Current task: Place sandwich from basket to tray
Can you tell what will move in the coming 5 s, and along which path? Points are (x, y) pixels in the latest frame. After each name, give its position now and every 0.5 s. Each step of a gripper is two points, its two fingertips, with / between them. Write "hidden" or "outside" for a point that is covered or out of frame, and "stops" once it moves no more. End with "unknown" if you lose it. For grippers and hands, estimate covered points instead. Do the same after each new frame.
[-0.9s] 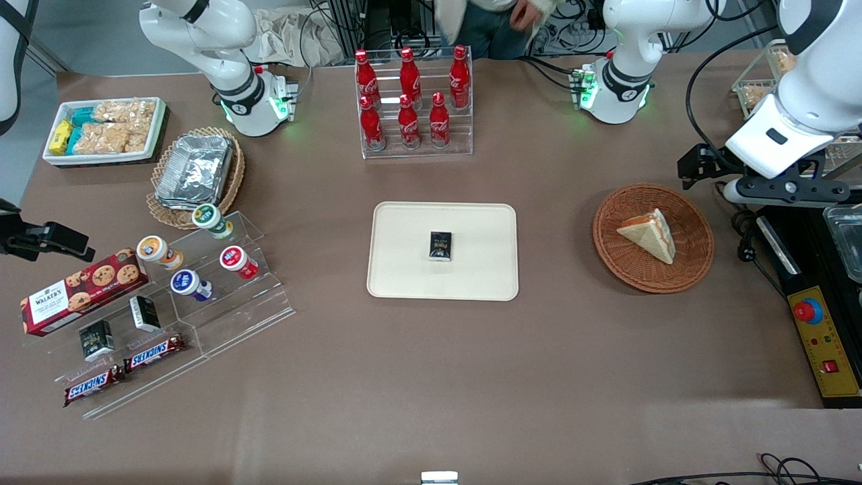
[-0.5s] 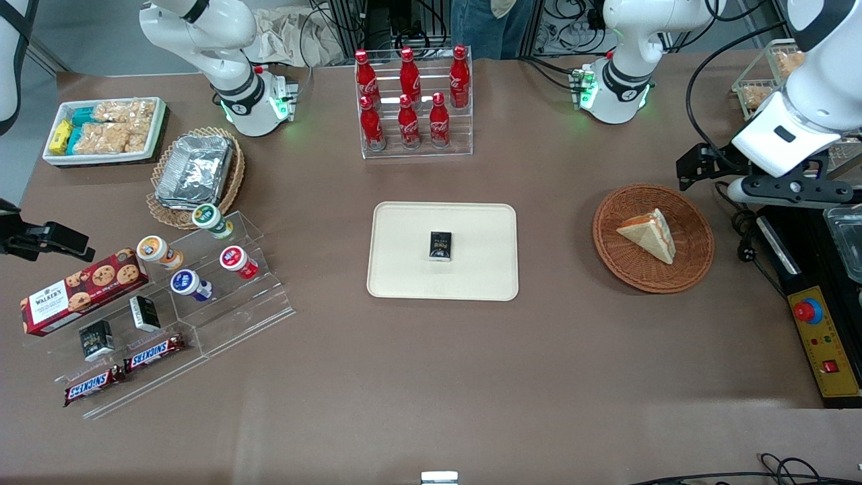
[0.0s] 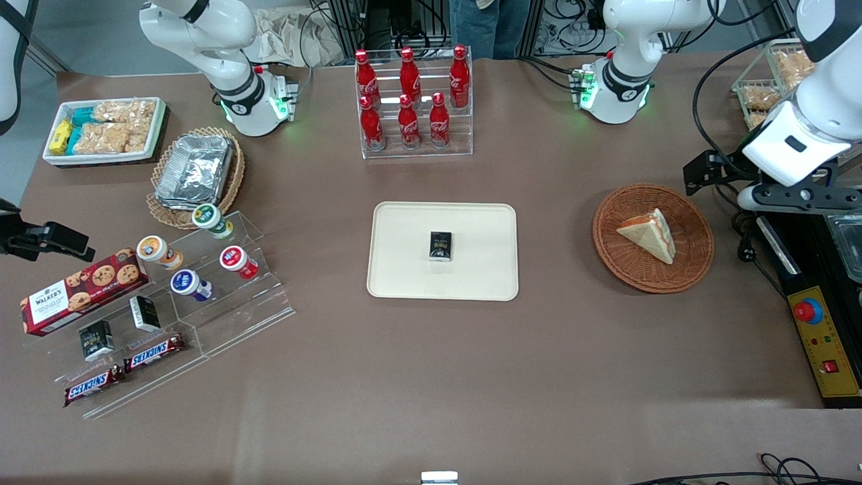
gripper: (688, 191)/(742, 194) (692, 188)/(738, 170) (693, 187)/(731, 162) (680, 187)/(711, 160) (662, 209)/(686, 182) (658, 222)/(678, 196) (652, 235)/(669, 211) (651, 236)/(667, 212) (670, 212)/(690, 184) (676, 207)/(697, 178) (656, 229)/(676, 203)

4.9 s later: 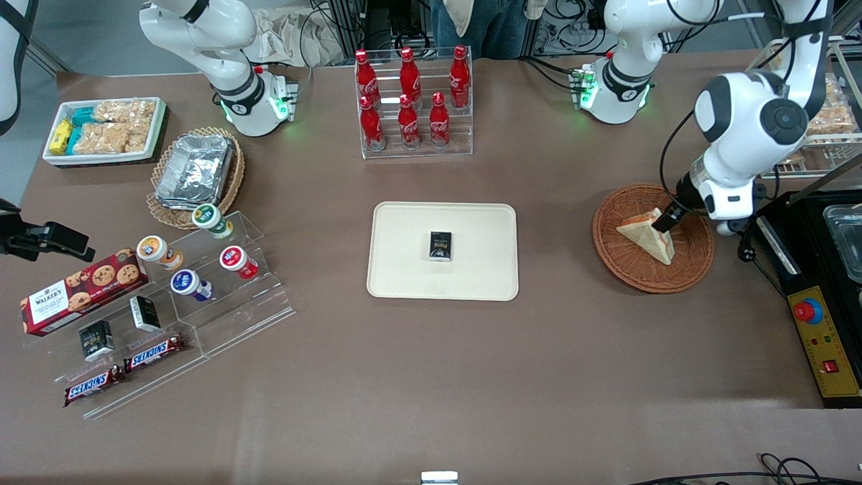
triangular sandwich: (649, 234) (649, 234) (649, 234) (649, 235) (652, 233) (619, 227) (557, 222) (521, 241) (509, 252) (506, 255) (504, 259)
gripper: (657, 228)/(677, 201) (646, 235)/(666, 209) (640, 240)/(659, 215) (636, 242)/(651, 222) (641, 233)/(650, 223) (625, 211)/(633, 206) (551, 194)/(561, 193) (513, 212)/(523, 212) (502, 232)/(511, 233) (495, 234)/(508, 235) (494, 230)/(529, 231)

